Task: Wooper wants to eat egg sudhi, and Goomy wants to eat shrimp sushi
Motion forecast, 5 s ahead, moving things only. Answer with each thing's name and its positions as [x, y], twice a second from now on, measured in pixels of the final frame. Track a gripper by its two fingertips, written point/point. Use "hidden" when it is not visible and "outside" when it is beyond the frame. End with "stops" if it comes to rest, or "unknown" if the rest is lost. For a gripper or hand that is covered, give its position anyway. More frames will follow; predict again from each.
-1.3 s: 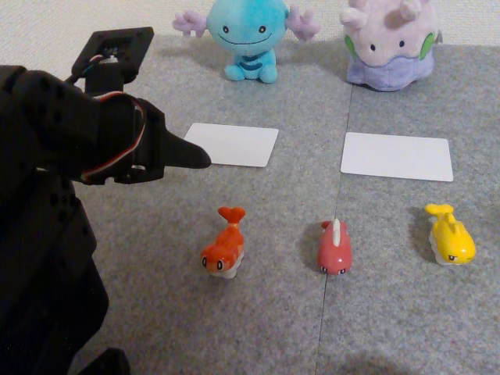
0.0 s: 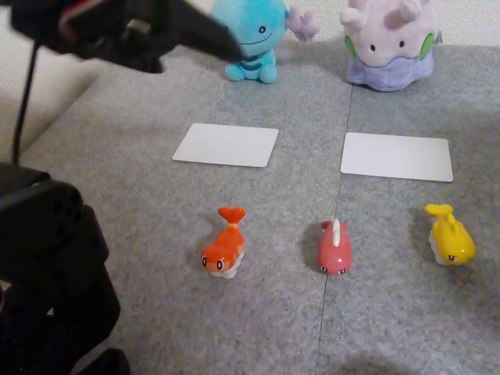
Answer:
yellow fish-shaped sushi toy: [451, 236] [451, 236] [451, 236] [451, 236] [428, 238] [316, 133] [265, 116] [233, 127] [220, 132] stops
gripper: [163, 81]/[210, 75] [325, 115]/[379, 110] [388, 222]/[442, 221] [418, 247]/[472, 249] [422, 257]/[430, 258] [328, 147]/[335, 147] [213, 115]/[219, 115] [219, 155]/[229, 155] [203, 112]/[262, 113] [215, 103]/[293, 100] [216, 232]/[293, 234]

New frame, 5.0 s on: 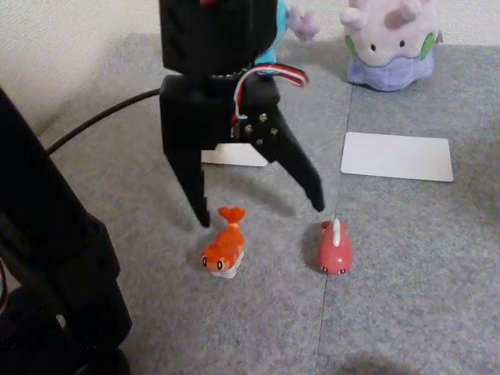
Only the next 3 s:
orange fish-shaped sushi toy: [224, 245] [224, 245] [224, 245] [224, 245] [220, 243] [289, 168] [341, 112]
gripper: [216, 232]/[293, 234] [190, 220]/[272, 219] [183, 272]/[261, 267] [200, 274]/[233, 277] [209, 271]/[215, 272] [279, 158]/[285, 159] [358, 136]/[363, 137]

